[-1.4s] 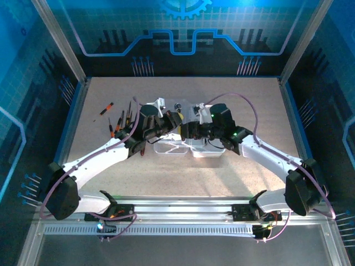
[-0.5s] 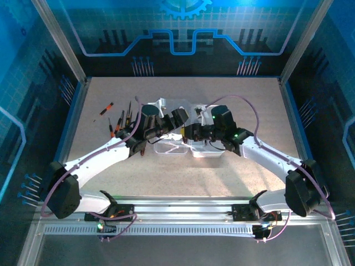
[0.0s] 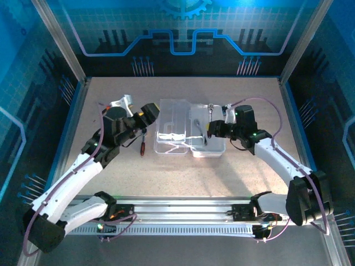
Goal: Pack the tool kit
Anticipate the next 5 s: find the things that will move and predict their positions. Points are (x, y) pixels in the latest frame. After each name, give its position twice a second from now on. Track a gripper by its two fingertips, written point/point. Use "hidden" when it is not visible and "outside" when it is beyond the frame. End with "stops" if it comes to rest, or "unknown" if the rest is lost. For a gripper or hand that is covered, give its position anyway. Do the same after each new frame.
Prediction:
red-handled ratchet wrench: (210, 121) (209, 125) (209, 128) (208, 131) (208, 131) (206, 132) stops
left gripper: (156, 106)/(153, 113) (153, 110)/(150, 117) (150, 115)/(147, 122) (148, 119)/(145, 126) (148, 120)/(145, 127) (148, 121)/(145, 127) (147, 123)/(144, 129) (149, 127)/(143, 131) (150, 132)/(140, 134) (146, 135)/(139, 136) (143, 136)/(139, 137)
right gripper: (207, 127)/(208, 129) (207, 129)/(208, 130) (206, 131)/(208, 132) (206, 133)/(207, 134) (205, 132)/(208, 134) (204, 130)/(208, 134) (207, 122)/(210, 127) (212, 126)/(213, 130) (217, 134)/(217, 137) (218, 136)/(217, 140) (217, 137)/(217, 140)

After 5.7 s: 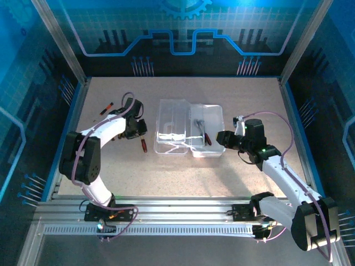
red-handled ratchet with dark head: (142, 139) (144, 132) (145, 130) (153, 122) (162, 121) (172, 120) (176, 120) (188, 117) (211, 119) (217, 127) (213, 126)
left gripper: (143, 134)/(140, 135) (144, 127)/(141, 129) (146, 125)/(143, 126) (154, 117)/(150, 118) (163, 115)/(160, 117) (173, 113)/(170, 115) (179, 109)/(175, 115) (158, 108)/(154, 115) (141, 117)/(138, 124) (142, 122)/(139, 128) (141, 127)/(138, 133)
right gripper: (216, 136)/(216, 139) (216, 135)/(215, 139) (216, 135)/(215, 139) (205, 137)/(204, 141) (190, 134)/(190, 137) (175, 130)/(175, 134) (174, 130)/(174, 133) (185, 127)/(185, 129) (208, 128)/(209, 130) (214, 134)/(215, 136) (211, 133)/(212, 134)

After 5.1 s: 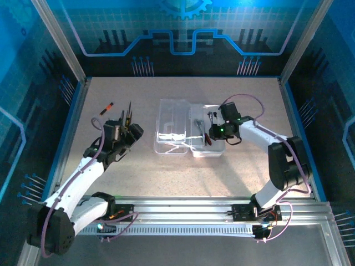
left gripper: (141, 127)/(138, 134) (138, 129)/(135, 135) (135, 127)/(131, 134) (134, 127)/(131, 133) (135, 120)/(129, 125) (138, 126)/(128, 129) (139, 129)/(128, 131) (142, 130)/(131, 133) (142, 127)/(131, 129) (139, 127)/(128, 129) (138, 130)/(127, 131)
right gripper: (210, 132)/(212, 134) (208, 135)/(210, 136) (206, 133)/(210, 136) (209, 122)/(211, 127) (213, 125)/(213, 129) (213, 130)/(213, 134) (213, 132)/(213, 135) (212, 131)/(212, 135) (210, 132)/(210, 136) stops

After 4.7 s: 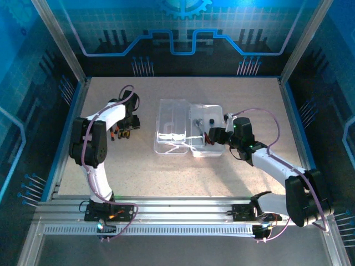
file with black-and-yellow handle: (130, 125) (130, 125) (136, 129) (136, 130) (136, 130) (136, 131) (158, 128) (180, 126) (191, 127) (192, 127) (193, 126)
left gripper: (138, 128)/(127, 130) (138, 131)/(127, 132) (145, 136)/(134, 137) (146, 136)/(134, 137) (143, 139)/(131, 140) (138, 140)/(134, 140) (159, 138)/(156, 138) (180, 137)/(177, 136) (189, 137)/(186, 137) (182, 135)/(179, 137) (176, 132)/(172, 136)
right gripper: (209, 132)/(209, 136) (209, 132)/(209, 136) (209, 132)/(209, 136) (209, 132)/(209, 136) (209, 132)/(209, 136) (210, 132)/(210, 136) (205, 124)/(204, 128) (199, 115)/(198, 120) (194, 113)/(193, 118) (195, 112)/(194, 116) (196, 111)/(196, 114)

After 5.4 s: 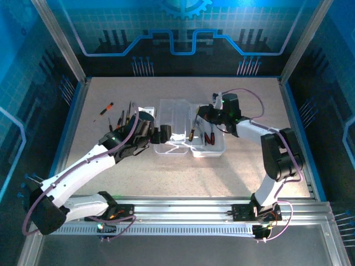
file with black-and-yellow handle: (194, 125) (187, 127) (184, 127) stops
left gripper: (171, 130)/(166, 135) (169, 133)/(165, 138) (168, 134)/(164, 139) (168, 134)/(164, 139) (159, 128)/(153, 133) (148, 122)/(140, 125) (138, 115)/(127, 117) (138, 117)/(127, 119) (138, 119)/(127, 121) stops
right gripper: (197, 110)/(197, 112) (189, 110)/(190, 112) (187, 110)/(188, 113) (186, 110)/(188, 116) (193, 116)/(194, 122) (201, 123)/(202, 129) (209, 131)/(209, 135) stops

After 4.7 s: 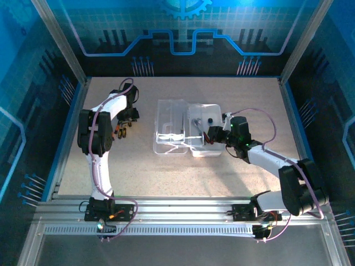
file with black-and-yellow handle: (130, 115) (130, 115) (130, 115) (142, 116) (156, 117) (179, 120) (202, 124) (204, 122) (196, 123) (191, 124) (187, 126)
left gripper: (136, 121)/(127, 122) (136, 122)/(128, 123) (132, 122)/(128, 122) (144, 123)/(140, 124) (157, 125)/(154, 126) (178, 131)/(175, 131) (199, 136)/(196, 136) (201, 136)/(194, 138) (170, 126)/(166, 132) (162, 124)/(158, 131) (161, 124)/(157, 131)
right gripper: (208, 131)/(208, 135) (208, 131)/(208, 135) (208, 131)/(208, 135) (210, 130)/(210, 134) (211, 128)/(210, 132) (206, 122)/(206, 127) (202, 117)/(201, 121) (204, 116)/(204, 118) (197, 114)/(197, 116) (192, 114)/(192, 116) (189, 114)/(190, 118)

